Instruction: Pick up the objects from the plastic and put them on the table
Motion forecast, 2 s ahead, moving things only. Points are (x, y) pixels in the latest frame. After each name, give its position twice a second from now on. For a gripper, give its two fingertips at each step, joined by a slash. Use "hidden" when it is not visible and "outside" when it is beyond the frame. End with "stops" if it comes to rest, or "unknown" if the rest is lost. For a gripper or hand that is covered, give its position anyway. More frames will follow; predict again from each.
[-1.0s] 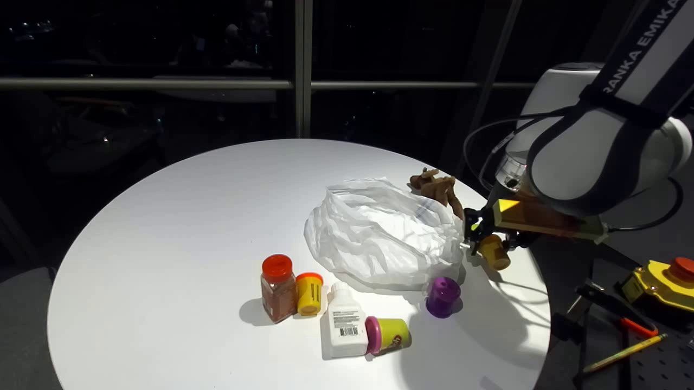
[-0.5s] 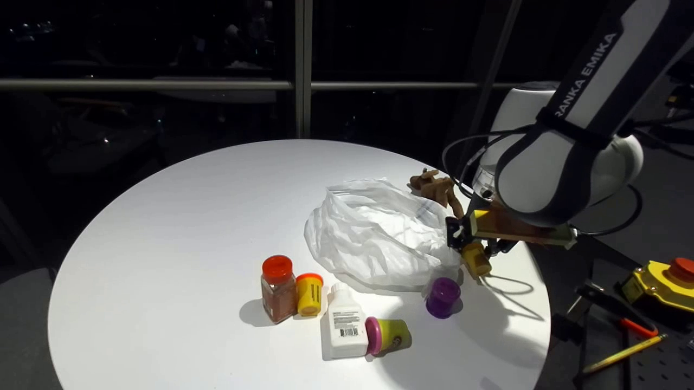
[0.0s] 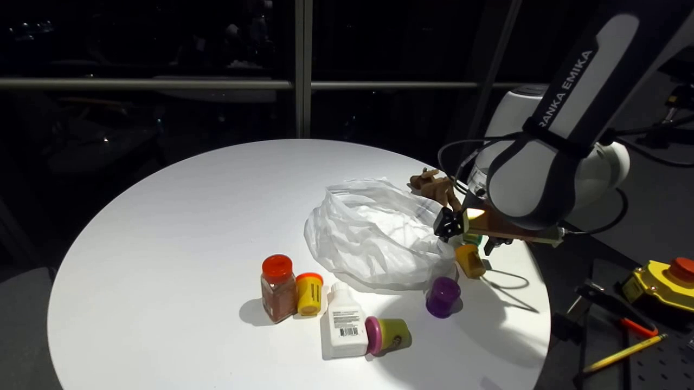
gripper: (485, 253)/(444, 249) (484, 237)/(443, 231) (475, 224)/(433, 217) (465, 220)/(421, 214) (495, 216)/(453, 229)

